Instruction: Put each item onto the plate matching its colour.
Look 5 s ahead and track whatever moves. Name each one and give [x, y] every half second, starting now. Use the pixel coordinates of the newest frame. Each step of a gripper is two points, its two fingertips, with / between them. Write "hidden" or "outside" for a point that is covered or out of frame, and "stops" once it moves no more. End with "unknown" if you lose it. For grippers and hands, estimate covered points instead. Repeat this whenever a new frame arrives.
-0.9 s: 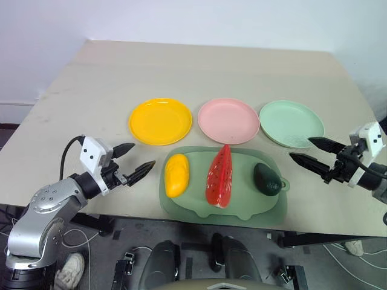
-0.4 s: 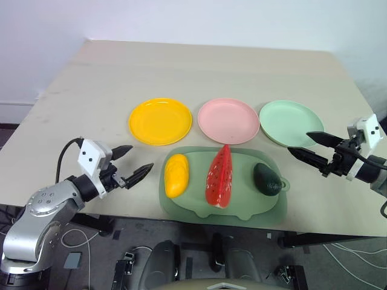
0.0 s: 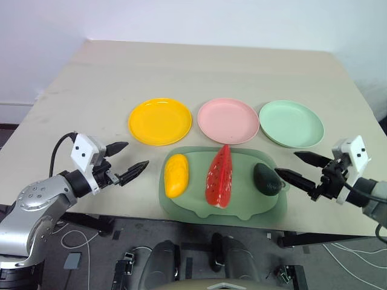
dark green avocado: [267, 179] [267, 179] [267, 179] [266, 178] [274, 151] [287, 120] [289, 121] [290, 122] hidden hidden hidden
red watermelon slice: [220, 178] [220, 178] [220, 178] [220, 178] [220, 178] [219, 178] [218, 178] [217, 178] [220, 159] [227, 128] [226, 117]
left gripper: [129, 143]/[149, 161] [135, 144]/[152, 164] [141, 149]/[158, 170] [141, 152]/[158, 172] [140, 153]/[157, 172] [141, 148]/[158, 167] [144, 146]/[161, 166] [147, 144]/[164, 165] stops
right gripper: [294, 153]/[275, 169] [287, 162]/[265, 180] [281, 161]/[258, 178] [273, 167]/[252, 184] [279, 145]/[260, 160] [281, 121]/[264, 134] [255, 131]/[238, 146] [230, 142]/[211, 158] [226, 132]/[210, 149] [231, 108]/[220, 125] [224, 101]/[218, 117]

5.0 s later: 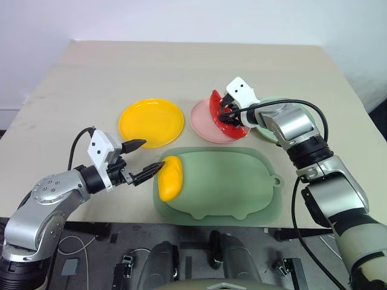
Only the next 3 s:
dark green avocado: hidden [284, 121] hidden [288, 123] stops
yellow mango: [170, 178] [170, 178] [174, 177] [177, 172] [177, 164] [169, 134] [164, 118]
left gripper: [146, 141]/[165, 162] [144, 141]/[166, 156] [156, 153]/[177, 168] [166, 167]/[186, 182] [164, 165]/[182, 178] [157, 135]/[173, 146] [152, 120]/[168, 129]
right gripper: [224, 101]/[218, 117] [236, 85]/[221, 106] [239, 87]/[222, 112] [244, 114]/[229, 141] [252, 135]/[237, 159] stops

